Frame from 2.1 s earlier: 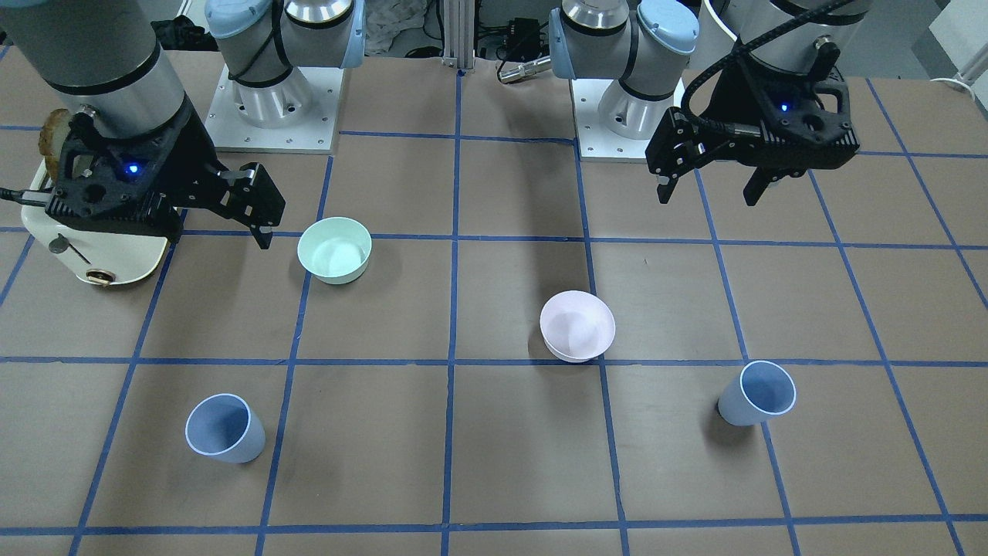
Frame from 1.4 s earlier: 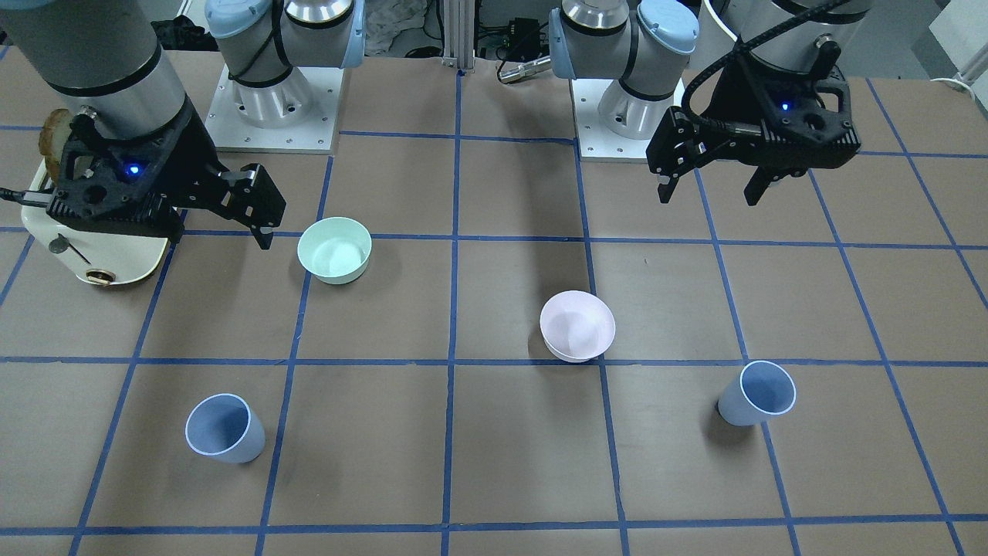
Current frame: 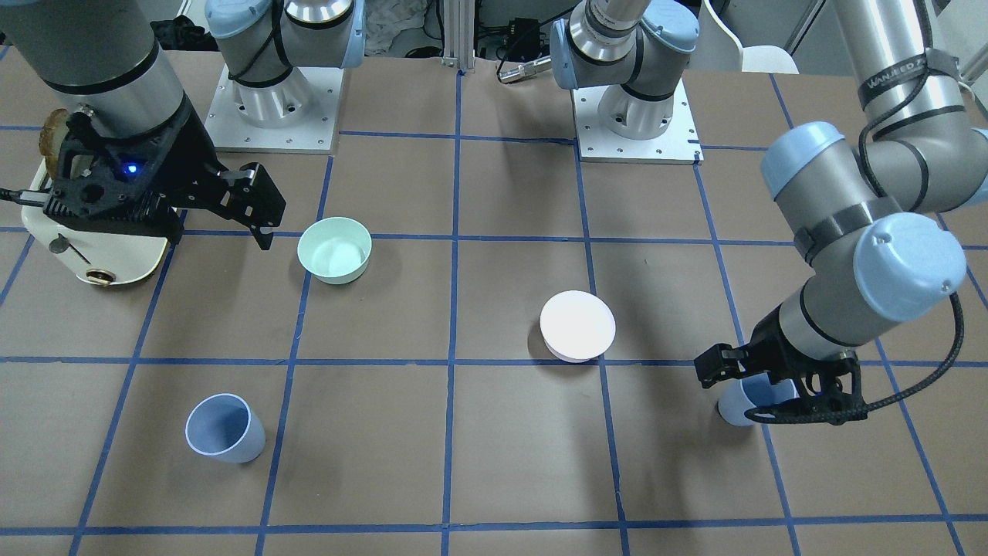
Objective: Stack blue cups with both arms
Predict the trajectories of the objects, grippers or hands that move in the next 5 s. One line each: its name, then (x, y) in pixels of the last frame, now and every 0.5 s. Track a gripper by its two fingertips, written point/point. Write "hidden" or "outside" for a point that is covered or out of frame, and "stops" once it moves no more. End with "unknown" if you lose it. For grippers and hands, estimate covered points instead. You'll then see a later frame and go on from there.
blue cup: (756, 392) (755, 396) (693, 400) (624, 404) (554, 391) (482, 353) (455, 344) (445, 346) stops
robot's left gripper: (765, 376)/(703, 379) (753, 381)/(708, 385) (731, 386)/(724, 386) (667, 396)/(664, 396) (508, 364)/(504, 363) (445, 331)/(442, 331) (445, 338)/(426, 336) (500, 348)/(437, 342) (605, 262)/(530, 255) (681, 210)/(604, 202) (692, 205)/(616, 199)
robot's right gripper: (265, 244)/(183, 238) (266, 244)/(184, 238) (267, 244)/(185, 238) (266, 244)/(184, 238) (266, 245)/(184, 239) (261, 245)/(179, 239) (248, 249)/(166, 242) (224, 261)/(142, 252) (198, 334)/(116, 324) (174, 405)/(97, 392) (172, 427)/(102, 412)

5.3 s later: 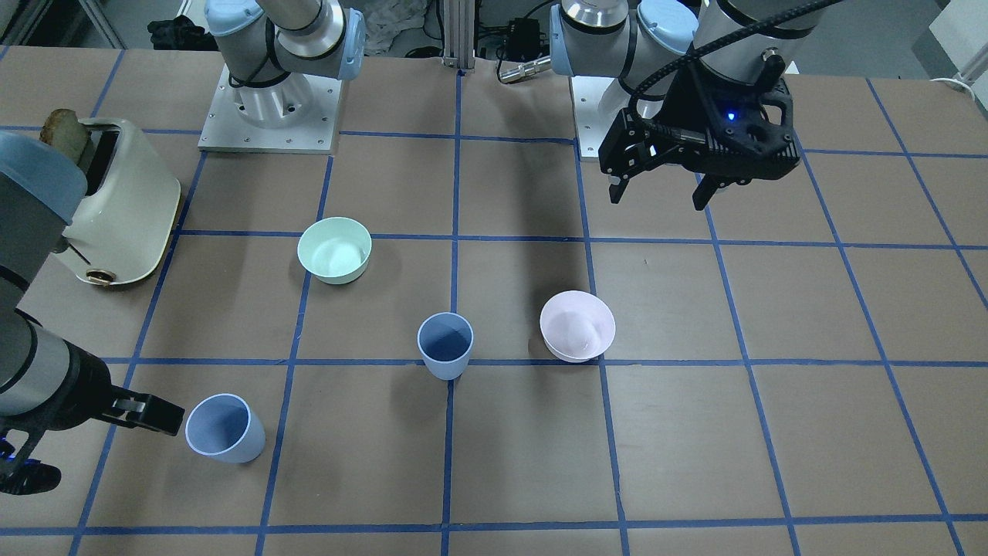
blue cup: (225, 428) (225, 428) (225, 428) (230, 418) (246, 404) (327, 371) (409, 338) (427, 330) (439, 325) stops
robot's right gripper: (181, 428)/(114, 414) (204, 432)/(140, 420) (215, 428)/(166, 419) (212, 424)/(206, 424) (217, 401)/(214, 401) (330, 349)/(327, 349) (393, 327)/(389, 327) (411, 321)/(408, 320) (413, 316)/(410, 316) (415, 313)/(412, 312) (422, 317)/(410, 316)

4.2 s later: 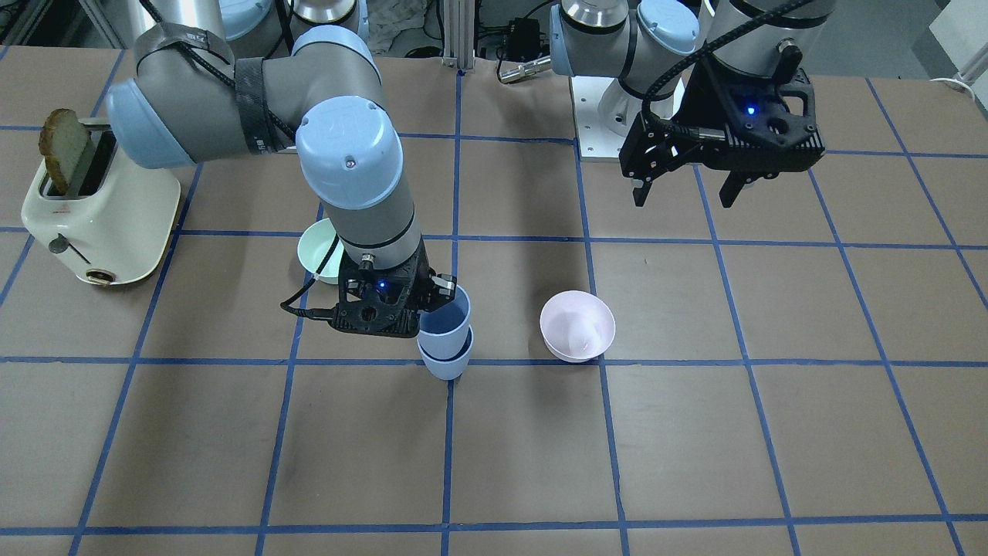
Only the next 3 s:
robot's right gripper: (414, 315)/(411, 315) (417, 314)/(414, 313) (430, 318)/(402, 316) (404, 330)/(335, 329) (268, 311)/(186, 308) (250, 234)/(165, 232) (243, 221)/(158, 218)

